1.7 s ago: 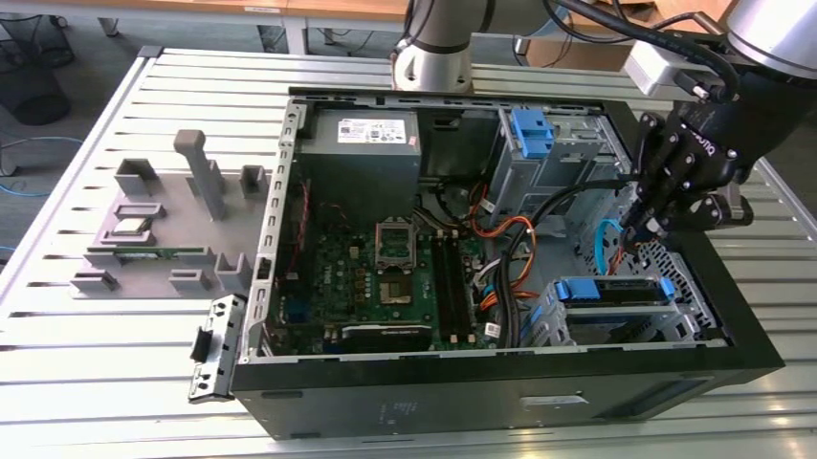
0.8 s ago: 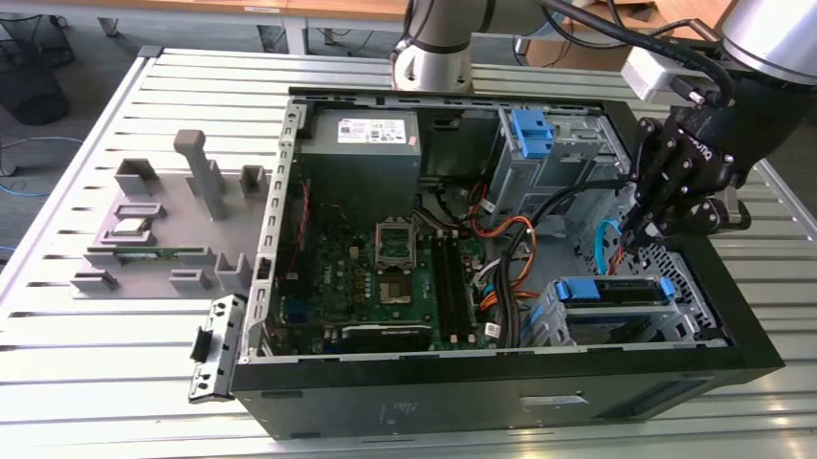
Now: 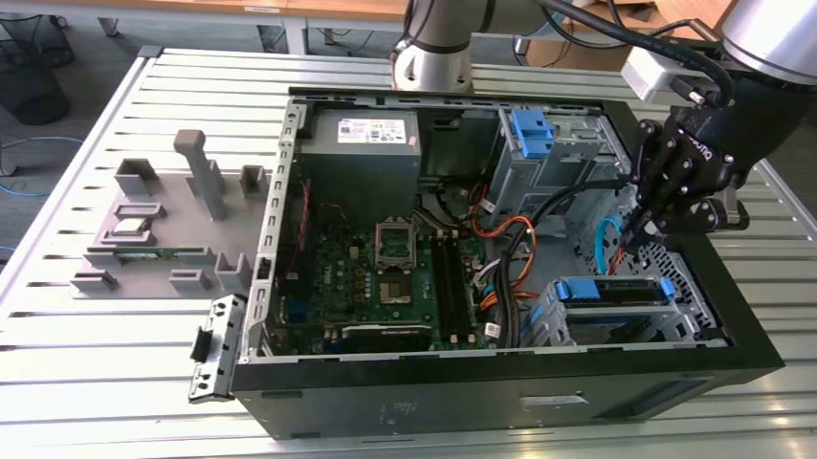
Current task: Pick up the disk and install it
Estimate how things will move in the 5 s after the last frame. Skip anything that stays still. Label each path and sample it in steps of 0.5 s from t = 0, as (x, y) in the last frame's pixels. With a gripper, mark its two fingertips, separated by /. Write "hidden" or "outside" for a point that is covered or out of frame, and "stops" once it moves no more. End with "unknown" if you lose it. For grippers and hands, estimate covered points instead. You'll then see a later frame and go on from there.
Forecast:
gripper: (634, 230)/(640, 241) (635, 233)/(638, 238) (636, 233)/(638, 238) (634, 234)/(637, 239) (631, 235)/(633, 240) (626, 237)/(628, 243) (627, 244)/(630, 249) (629, 249)/(632, 255) (630, 250)/(633, 255) (635, 249)/(639, 254) (639, 253)/(642, 258)

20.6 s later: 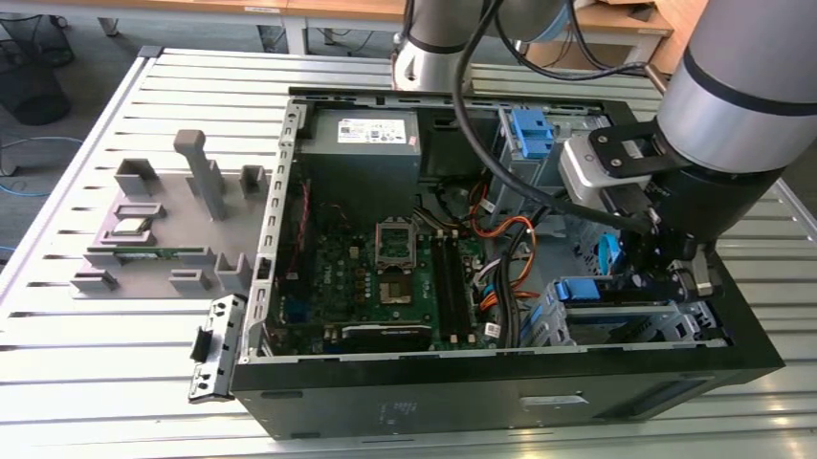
gripper: (629, 271)/(636, 284) (633, 266)/(640, 279) (643, 255)/(650, 268) (649, 248)/(656, 261) (648, 248)/(655, 261) (631, 250)/(637, 264) (625, 250)/(632, 264) (626, 250)/(632, 264) (626, 251)/(632, 265) (621, 251)/(626, 265) (617, 251)/(622, 265)

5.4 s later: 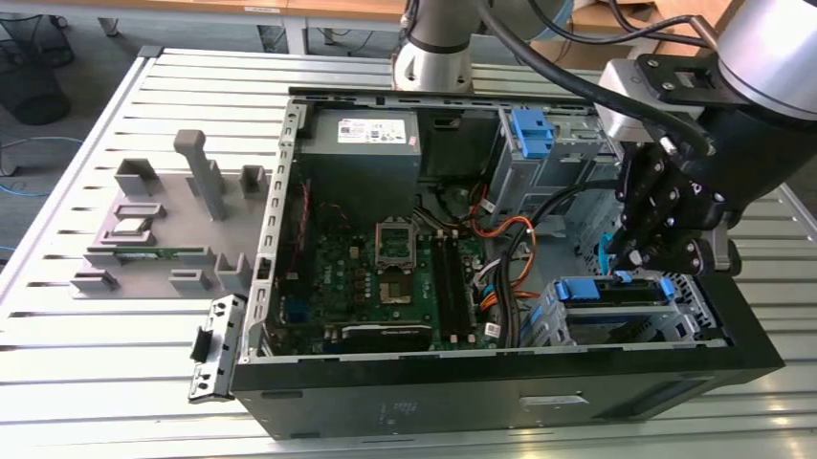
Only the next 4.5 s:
multicolored power cable: (622, 259) (624, 255) (628, 252) (630, 251) (631, 251) (631, 250) (632, 249) (634, 248) stops
gripper: (621, 251)/(627, 265) (633, 251)/(639, 265) (645, 251)/(651, 265) (650, 251)/(656, 265) (651, 251)/(657, 265) (651, 250)/(656, 264) (650, 246)/(656, 260) (652, 242)/(658, 255) (657, 240)/(663, 253) (663, 238)/(669, 251)

